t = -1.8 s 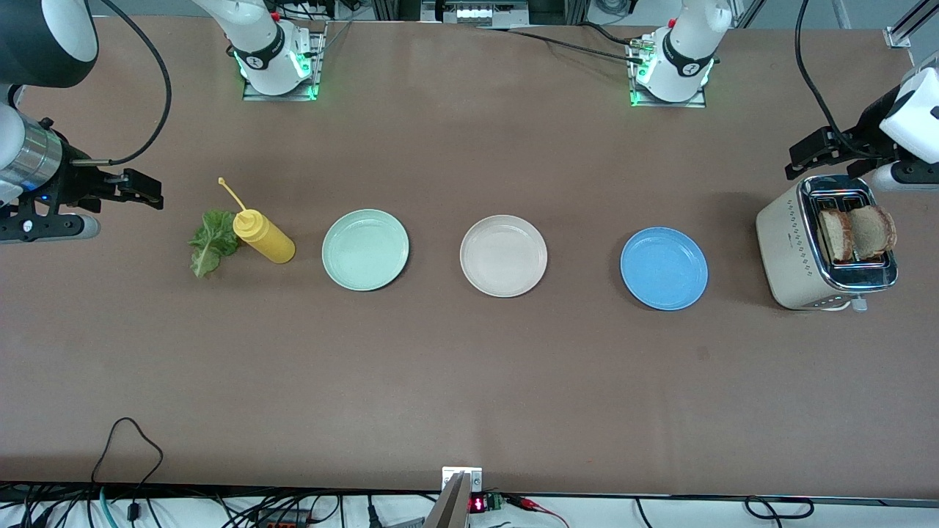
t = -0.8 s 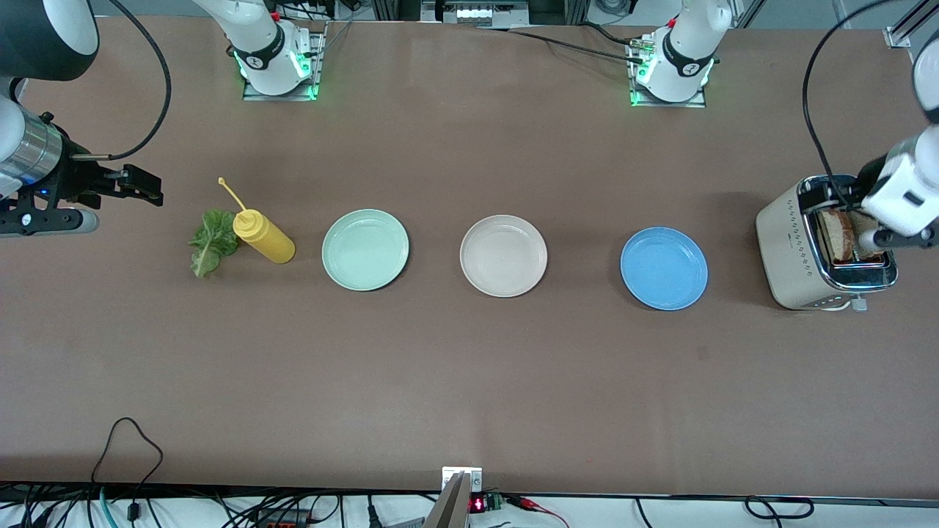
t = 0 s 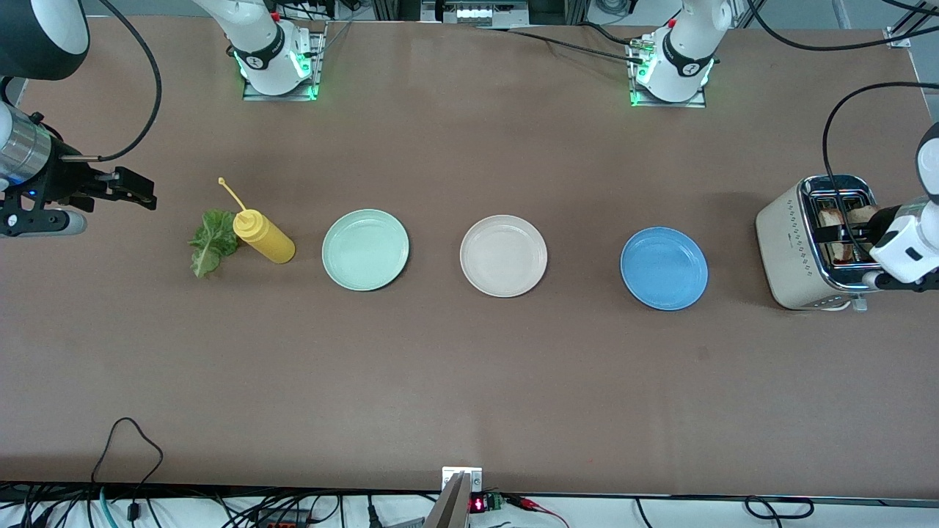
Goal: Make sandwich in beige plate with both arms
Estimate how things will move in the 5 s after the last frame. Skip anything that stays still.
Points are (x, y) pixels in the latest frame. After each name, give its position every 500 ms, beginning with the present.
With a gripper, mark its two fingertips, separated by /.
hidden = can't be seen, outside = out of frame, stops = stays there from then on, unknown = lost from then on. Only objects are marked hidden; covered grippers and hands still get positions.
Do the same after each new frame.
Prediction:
bread slice: (836, 235) (836, 233) (842, 227) (819, 206) (737, 199) (637, 220) (537, 240) (498, 251) stops
robot's left gripper: (815, 238)/(864, 237) (820, 238)/(857, 235) (832, 226)/(837, 226) (870, 184)/(875, 184) (681, 198)/(685, 200) (531, 236)/(535, 237) (506, 244)/(508, 244) (504, 238)/(507, 238) (512, 248)/(515, 249) (512, 251)/(514, 251) (504, 246)/(506, 246)
robot's right gripper: (94, 206)/(151, 204) (81, 205)/(138, 205) stops

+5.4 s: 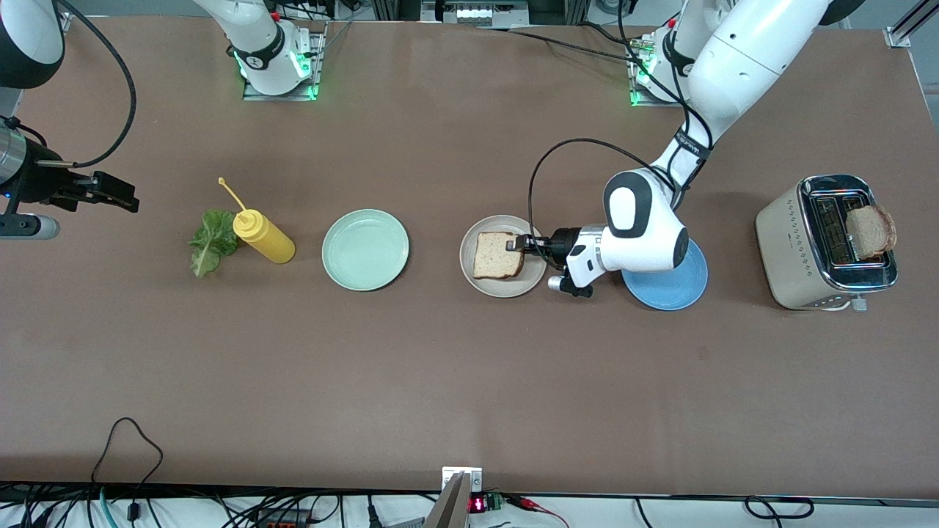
robot's left gripper: (506, 246)/(508, 247) (506, 248)/(521, 252) (537, 249)/(555, 256) (573, 247)/(597, 260) (655, 255)/(691, 268) (725, 276)/(773, 289) (781, 263)/(840, 269) (815, 210)/(877, 211) (799, 208)/(858, 208) stops
robot's right gripper: (78, 206)/(134, 206) (88, 208)/(142, 208) (89, 208)/(143, 208) (93, 210)/(144, 210) (132, 214)/(174, 208) (156, 217)/(187, 186) (178, 227)/(197, 189) (199, 237)/(213, 199) (225, 246)/(236, 210) (246, 250)/(258, 214) (257, 252)/(268, 216)

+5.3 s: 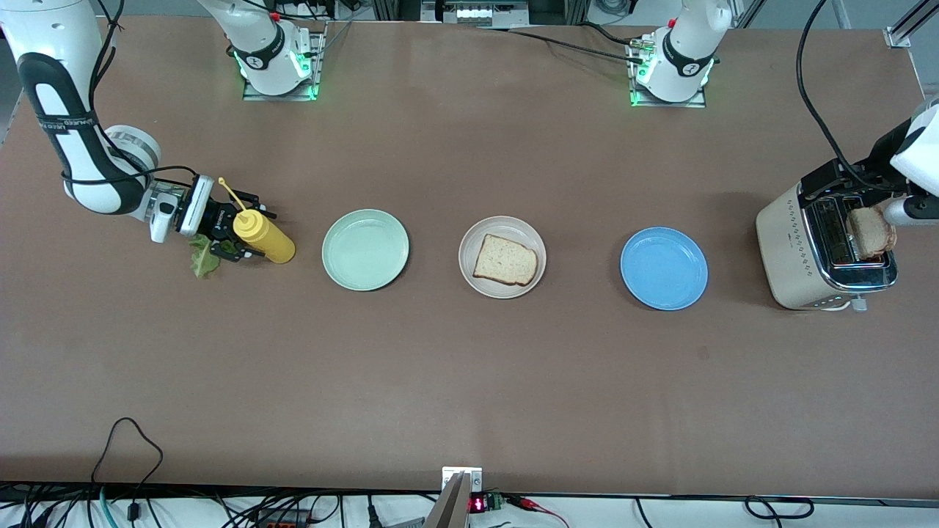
yellow mustard bottle: (263, 235) (276, 241) (296, 243) (336, 228) (390, 214) (430, 215) (454, 227) (466, 232) (453, 233) (403, 231) (353, 229)
robot's right gripper: (265, 253)/(276, 218) (274, 251)/(281, 228) (301, 261)/(311, 238) (330, 248)/(342, 226) (376, 228)/(389, 209) (420, 223)/(432, 205) (450, 240)/(462, 223) (463, 241)/(473, 225) (462, 243)/(472, 227) (435, 256)/(449, 240) (358, 253)/(374, 233)

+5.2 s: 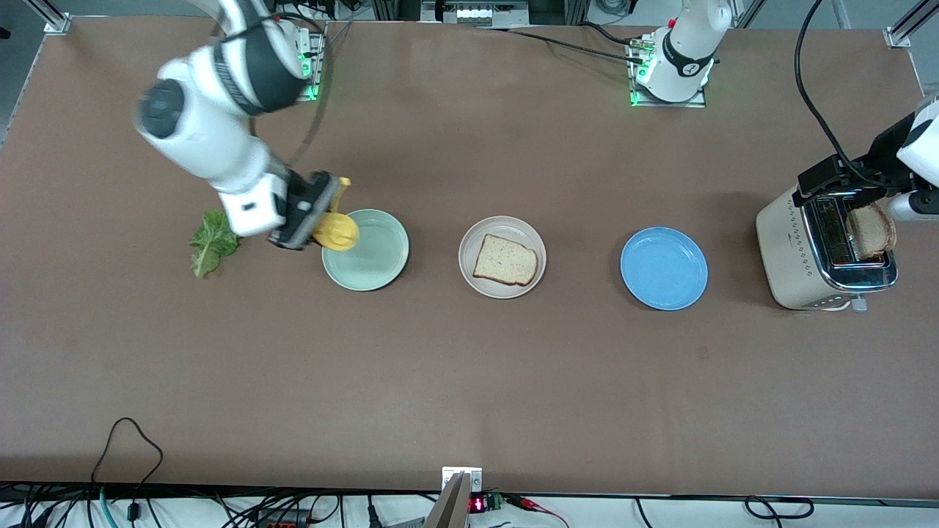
yellow mustard bottle: (335, 229) (294, 220) (256, 212) (267, 223) (274, 226) (273, 226) (269, 226) stops
robot's right gripper: (321, 243)/(335, 222) (264, 224)/(274, 202) (260, 229)/(267, 207) (275, 239)/(280, 218) (282, 240)/(286, 220) (277, 246)/(285, 216) (265, 250)/(276, 213) (251, 247)/(263, 210) (252, 246)/(263, 209) (256, 241)/(266, 205) (226, 235)/(237, 199)

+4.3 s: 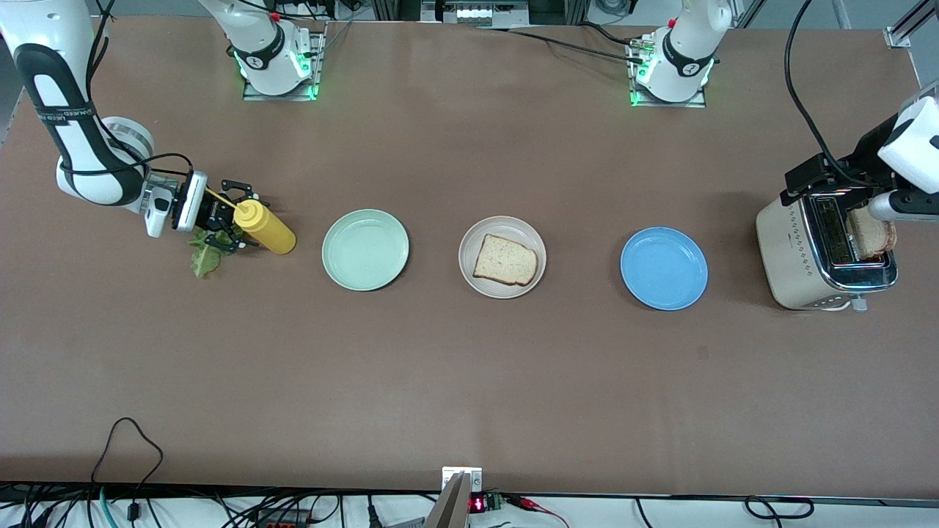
green lettuce leaf: (216, 241) (216, 241) (216, 241) (216, 241) (216, 241) (216, 241) (216, 240) (217, 239) (218, 239) (205, 237) (154, 197)
robot's right gripper: (259, 242)/(268, 206) (241, 238)/(250, 202) (197, 238)/(211, 202) (144, 246)/(164, 214) (136, 251)/(165, 238) (147, 249)/(182, 251) (172, 251)/(207, 256) (187, 252)/(217, 256) (202, 255)/(207, 255) (183, 257)/(185, 257) (131, 226)/(133, 226)

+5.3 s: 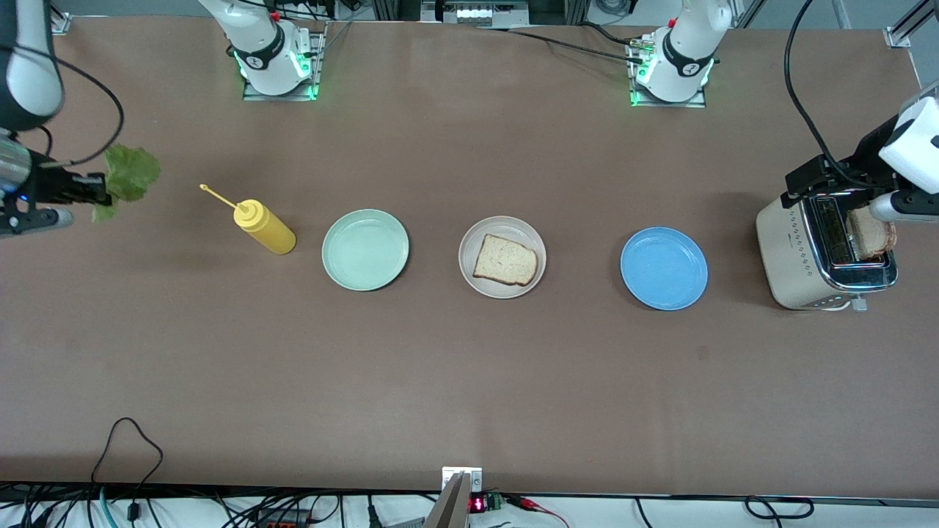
green lettuce leaf: (128, 177) (211, 163) (342, 189) (445, 212) (499, 234) (515, 241) (510, 244) (501, 246) stops
robot's left gripper: (784, 202)/(841, 205) (780, 202)/(838, 205) (788, 202)/(845, 204) (786, 195)/(843, 197) (783, 193)/(840, 195) (784, 192)/(840, 194) (783, 194)/(839, 196) (781, 210)/(834, 211) (852, 235)/(903, 225) (897, 242)/outside (877, 245)/(915, 243)
robot's right gripper: (107, 201)/(109, 201) (183, 189)/(186, 189) (314, 208)/(316, 209) (420, 220)/(421, 221) (469, 232)/(470, 234) (488, 237)/(488, 238) (484, 234)/(488, 245) (472, 224)/(485, 259) (388, 200)/(412, 236) (260, 178)/(298, 201) (147, 183)/(203, 183)

